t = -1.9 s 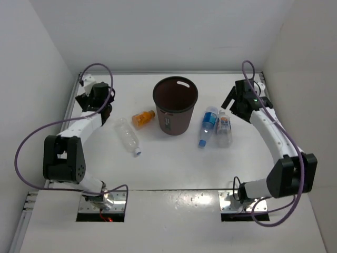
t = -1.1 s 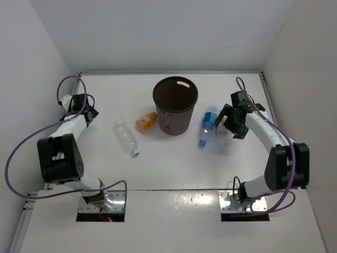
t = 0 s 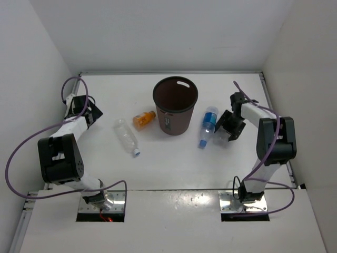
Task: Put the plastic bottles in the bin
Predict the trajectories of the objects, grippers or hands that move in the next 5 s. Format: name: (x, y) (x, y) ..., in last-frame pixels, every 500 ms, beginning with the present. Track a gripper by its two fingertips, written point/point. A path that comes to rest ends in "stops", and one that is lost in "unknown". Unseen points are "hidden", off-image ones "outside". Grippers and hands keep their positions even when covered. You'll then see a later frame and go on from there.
clear bottle with blue-orange label: (224, 130) (232, 113) (230, 64) (186, 75) (175, 88) (172, 101) (172, 107) stops
bottle with blue label and cap: (208, 126) (211, 127) (212, 127) (212, 127) (212, 127) (212, 127) (212, 127) (212, 127) (212, 127) (215, 129) (222, 113)
robot's left gripper: (83, 127)/(96, 116) (87, 127)/(100, 116) (90, 129)/(103, 118) (92, 130)/(104, 118) stops
robot's right gripper: (216, 133)/(227, 140) (225, 116)/(236, 124) (222, 76)/(232, 85) (179, 84)/(190, 88) (172, 85)/(190, 89) (196, 68)/(217, 75) (218, 91)/(236, 102) (206, 117)/(222, 127) (206, 123)/(222, 132) (206, 132)/(218, 139) (214, 120)/(224, 127)

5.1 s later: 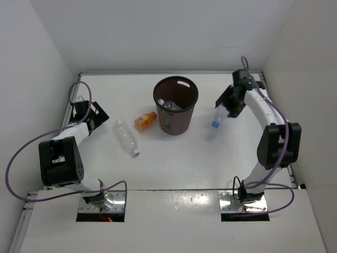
bottle with blue label and cap: (224, 107) (226, 63) (187, 63) (180, 81) (176, 104) (173, 106) stops
clear unlabelled bottle: (126, 137) (126, 137) (126, 137) (126, 137) (126, 137) (126, 137) (126, 137) (126, 137) (120, 123) (131, 89) (154, 52)
robot's left gripper: (92, 127)/(106, 117) (93, 127)/(106, 117) (93, 127)/(107, 117) (93, 127)/(107, 117) (96, 120)/(109, 110) (111, 122)/(124, 114) (117, 136)/(128, 126) (124, 137)/(131, 131) (119, 122)/(126, 116) (107, 80)/(116, 75) (150, 47)/(160, 44)
robot's right gripper: (217, 108)/(227, 116) (215, 66)/(225, 74) (177, 68)/(190, 72) (169, 76)/(189, 78) (175, 68)/(197, 71) (175, 70)/(197, 75) (177, 73)/(198, 79) (181, 75)/(202, 81) (184, 73)/(205, 80) (189, 74)/(209, 82) (193, 76)/(214, 83)

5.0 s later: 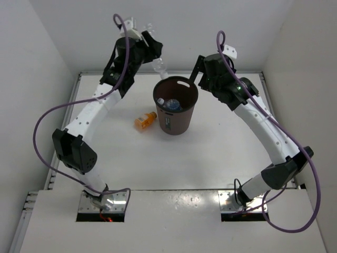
clear unlabelled bottle: (155, 51) (184, 68) (185, 93) (181, 106) (183, 105) (183, 105) (183, 105) (183, 105) (183, 105) (184, 105) (191, 105)
brown bin: (175, 105) (175, 105) (175, 105) (176, 105) (176, 105) (176, 105) (176, 105) (176, 105) (176, 105) (177, 106) (183, 106)
robot's left gripper: (150, 47)/(161, 44) (179, 63)/(190, 63) (176, 67)/(195, 69) (146, 55)/(165, 50) (110, 100)/(120, 84) (132, 119)/(133, 102) (142, 123)/(143, 106) (130, 99)/(142, 87) (129, 113)/(145, 118) (140, 109)/(154, 117) (143, 119)/(156, 128)
robot's right gripper: (193, 76)/(214, 83) (196, 75)/(217, 83) (212, 68)/(234, 79) (212, 70)/(233, 81) (210, 71)/(231, 82) (209, 73)/(230, 84) (209, 79)/(229, 89) (209, 83)/(229, 92) (208, 82)/(228, 91) (210, 86)/(230, 96) (211, 87)/(231, 97)

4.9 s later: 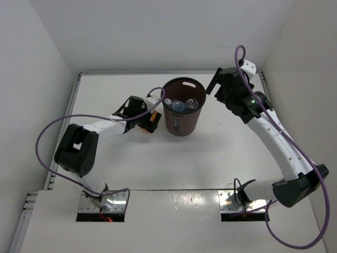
small orange bottle: (151, 121) (150, 122) (149, 121) (150, 117) (156, 113) (159, 111) (154, 109) (151, 105) (146, 98) (153, 73) (180, 69)
robot's left gripper: (144, 118)/(157, 127) (145, 121)/(153, 126) (140, 118)/(154, 126) (139, 109)/(155, 111) (147, 109)/(162, 105) (152, 112)/(165, 104) (149, 115)/(160, 106) (148, 115)/(156, 108) (144, 111)/(153, 103) (139, 70)/(148, 61) (175, 72)/(186, 67)
robot's right gripper: (211, 87)/(231, 97) (212, 89)/(232, 99) (213, 90)/(232, 99) (213, 91)/(232, 101) (214, 92)/(233, 102) (216, 92)/(235, 102) (217, 92)/(235, 103) (218, 93)/(236, 104) (217, 93)/(235, 104) (217, 97)/(234, 107) (217, 96)/(234, 107)

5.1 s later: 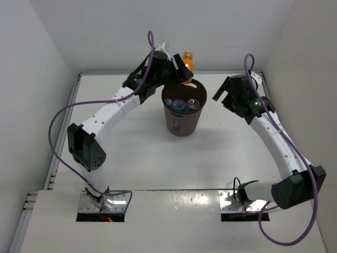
small orange bottle: (186, 68) (190, 82) (192, 97) stops
robot's left gripper: (180, 79)/(192, 74) (179, 85)/(195, 81) (171, 83)/(188, 78) (120, 79)/(136, 69) (100, 106)/(117, 100) (95, 110)/(111, 104) (98, 115)/(114, 111) (93, 118)/(110, 112) (87, 131)/(102, 120) (93, 119)/(110, 112) (98, 128)/(116, 126)
robot's right gripper: (217, 96)/(234, 107) (219, 96)/(236, 107) (219, 97)/(236, 108) (214, 96)/(230, 107) (210, 98)/(227, 108) (211, 96)/(228, 106) (212, 109)/(229, 118) (214, 108)/(231, 116) (216, 107)/(234, 115) (215, 112)/(232, 119) (213, 112)/(230, 120)

